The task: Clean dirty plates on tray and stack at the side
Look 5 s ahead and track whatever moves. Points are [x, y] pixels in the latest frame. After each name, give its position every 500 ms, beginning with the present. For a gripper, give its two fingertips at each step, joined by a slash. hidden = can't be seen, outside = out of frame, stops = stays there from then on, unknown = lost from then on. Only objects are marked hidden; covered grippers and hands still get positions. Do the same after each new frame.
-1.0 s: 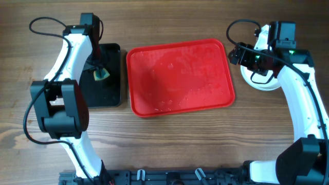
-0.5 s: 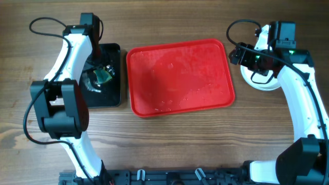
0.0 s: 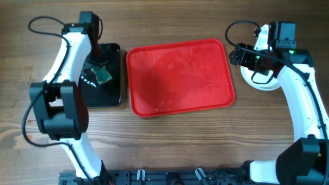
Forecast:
robot's left gripper: [87, 70]/[110, 61] [67, 51]/[94, 38] [67, 52]/[95, 38] [67, 52]/[95, 38] [67, 52]/[95, 38] [67, 52]/[95, 38] [67, 52]/[95, 38] [68, 52]/[95, 38] [68, 38]/[101, 28] [77, 82]/[103, 77] [84, 94]/[110, 94]
robot's right gripper: [230, 55]/[250, 62] [236, 59]/[261, 60] [234, 94]/[262, 92] [235, 79]/[268, 69] [226, 91]/[255, 83] [221, 100]/[247, 92] stops

